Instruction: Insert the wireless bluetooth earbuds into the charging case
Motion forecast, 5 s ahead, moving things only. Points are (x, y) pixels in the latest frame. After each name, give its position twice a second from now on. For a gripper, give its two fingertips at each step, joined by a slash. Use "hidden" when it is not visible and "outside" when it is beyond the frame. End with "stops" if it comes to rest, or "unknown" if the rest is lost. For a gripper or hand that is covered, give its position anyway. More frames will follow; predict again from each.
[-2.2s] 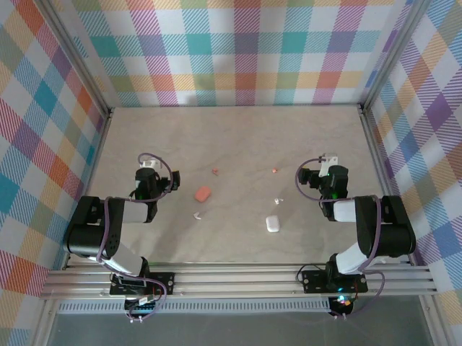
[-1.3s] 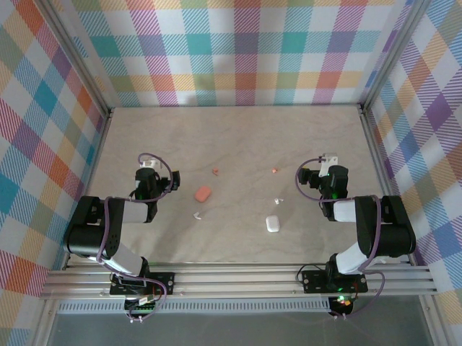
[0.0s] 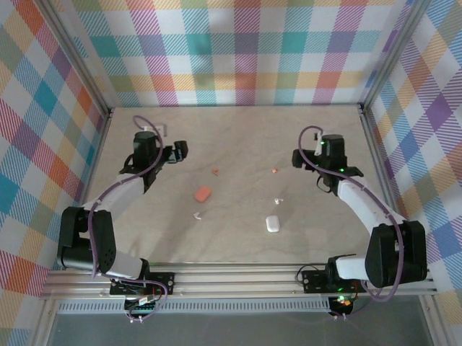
white charging case: (272, 223) (272, 223) (272, 223) (274, 224) (269, 222) (248, 203) (237, 200) (234, 199) (225, 185) (212, 164) (214, 160)
robot's left gripper: (163, 146)/(184, 145) (202, 176)/(220, 181) (202, 176)/(219, 180) (202, 182)/(220, 185) (192, 183)/(213, 183) (196, 183)/(211, 182) (216, 191)/(225, 190) (229, 197)/(236, 197) (232, 191)/(234, 192) (207, 163)/(209, 164) (204, 157)/(205, 158)
robot's right gripper: (298, 155)/(322, 157) (272, 215)/(294, 214) (268, 226)/(285, 226) (269, 228)/(282, 227) (264, 228)/(274, 226) (248, 211)/(256, 206) (237, 207)/(243, 199) (237, 206)/(242, 197) (236, 200)/(248, 186) (231, 161)/(242, 155) (216, 161)/(219, 160)

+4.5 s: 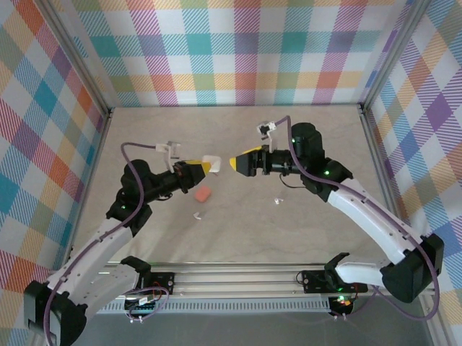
white charging case: (212, 164) (214, 160) (217, 157) (223, 153) (227, 160) (227, 163) (228, 164) (223, 174) (219, 184) stops
robot's left gripper: (207, 164)/(209, 165) (204, 157)/(204, 159) (206, 155)/(206, 156) (194, 155)/(207, 169) (212, 165)/(217, 176) (223, 164)/(224, 170) (225, 166)/(226, 169) (220, 174)/(221, 177) (215, 190)/(217, 194) stops
robot's right gripper: (231, 161)/(242, 155) (216, 161)/(219, 159) (213, 159)/(214, 159) (230, 157)/(231, 155) (232, 167)/(232, 164) (232, 169)/(232, 166) (232, 169)/(232, 165) (236, 173)/(239, 161) (223, 189)/(227, 175) stops

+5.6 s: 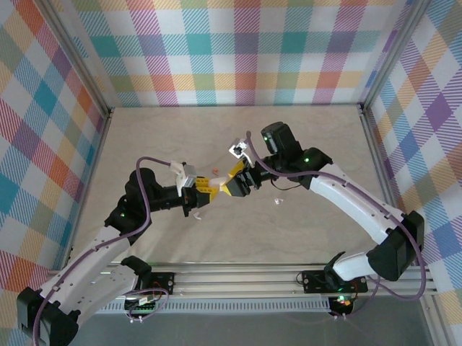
white charging case: (219, 185) (220, 186) (220, 186) (218, 184) (215, 185) (212, 186) stops
robot's left gripper: (216, 187)/(218, 191) (218, 194)/(219, 198) (217, 190)/(219, 193) (215, 189)/(217, 192) (211, 191)/(213, 195) (210, 191)/(212, 194) (208, 191)/(210, 194) stops
robot's right gripper: (224, 186)/(231, 174) (229, 170)/(237, 162) (256, 161)/(268, 159) (266, 187)/(278, 188) (269, 196)/(281, 197) (269, 202)/(281, 203) (269, 205)/(281, 207) (274, 201)/(286, 205) (274, 204)/(286, 207) (272, 201)/(282, 204) (275, 202)/(281, 203)

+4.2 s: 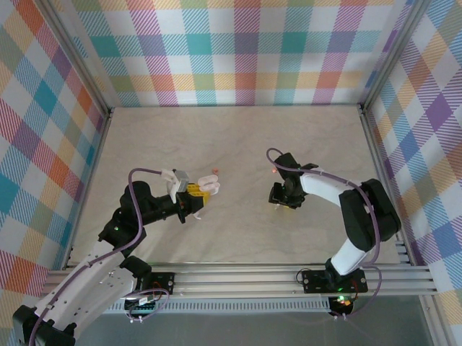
white charging case: (209, 185) (209, 185) (209, 186) (209, 186) (213, 182) (216, 178) (216, 178) (218, 177) stops
robot's left gripper: (207, 190)/(209, 193) (207, 191)/(209, 194) (206, 191)/(208, 194) (207, 191)/(209, 194) (212, 188)/(214, 191) (214, 183)/(217, 185) (215, 182)/(217, 185) (216, 183)/(218, 185) (218, 180)/(220, 183) stops
robot's right gripper: (273, 201)/(284, 204) (273, 202)/(282, 203) (272, 201)/(277, 201) (270, 198)/(275, 199) (264, 184)/(270, 184) (250, 180)/(256, 178) (237, 170)/(242, 167) (228, 167)/(233, 163) (221, 171)/(226, 166) stops

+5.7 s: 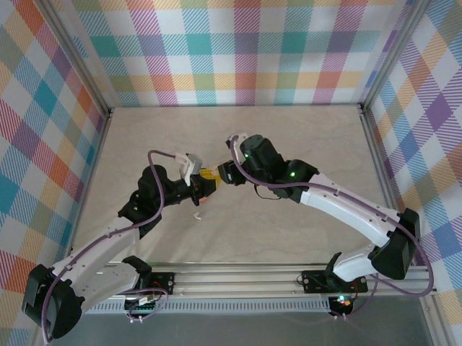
white charging case: (219, 172) (219, 170) (219, 167) (217, 170) (215, 174) (211, 181) (202, 191) (195, 196) (187, 199) (181, 201) (180, 201)
white earbud: hidden hidden hidden hidden hidden (215, 181) (207, 191) (199, 196) (192, 199) (185, 202) (185, 201)
robot's left gripper: (218, 175)/(220, 177) (219, 173)/(221, 176) (219, 172)/(221, 174) (218, 172)/(220, 175) (215, 178)/(217, 181) (207, 181)/(209, 184) (199, 195)/(202, 198) (197, 205)/(199, 208) (188, 207)/(191, 210) (178, 206)/(181, 209) (178, 206)/(181, 209)
robot's right gripper: (220, 168)/(231, 163) (219, 168)/(231, 163) (217, 168)/(230, 163) (216, 170)/(232, 165) (229, 162)/(241, 160) (242, 174)/(252, 173) (243, 193)/(253, 194) (219, 195)/(227, 196) (196, 192)/(205, 191) (193, 206)/(202, 202) (192, 214)/(201, 209)

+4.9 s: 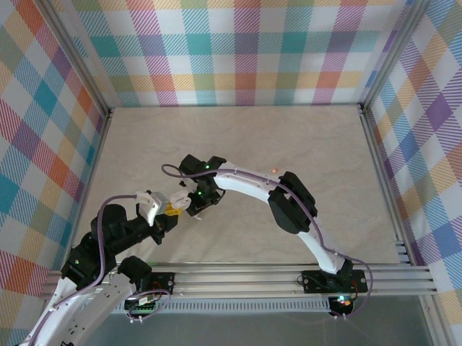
white charging case: (180, 200) (180, 202) (180, 203) (180, 202) (181, 202) (182, 202) (189, 199) (199, 193) (205, 189) (206, 188) (209, 187)
white earbud: (185, 201) (185, 203) (184, 203) (185, 203) (185, 202) (187, 202) (194, 199) (203, 193) (209, 189) (210, 188) (213, 187)
white earbud: (197, 216) (197, 216) (197, 216) (198, 217) (201, 216) (217, 208) (239, 202) (248, 198) (247, 195) (250, 192) (249, 192)
robot's left gripper: (178, 206)/(181, 209) (179, 208)/(181, 211) (178, 208)/(181, 211) (179, 207)/(181, 210) (179, 207)/(182, 211) (181, 207)/(184, 210) (185, 205)/(188, 208) (199, 197)/(202, 200) (202, 195)/(204, 198) (203, 194)/(205, 197) (207, 192)/(209, 195)
robot's right gripper: (192, 213)/(201, 208) (191, 214)/(199, 209) (193, 219)/(201, 212) (194, 218)/(202, 211) (196, 216)/(203, 211) (211, 210)/(218, 206) (240, 201)/(248, 200) (239, 201)/(251, 202) (242, 192)/(253, 193) (247, 189)/(255, 188) (246, 190)/(250, 189)

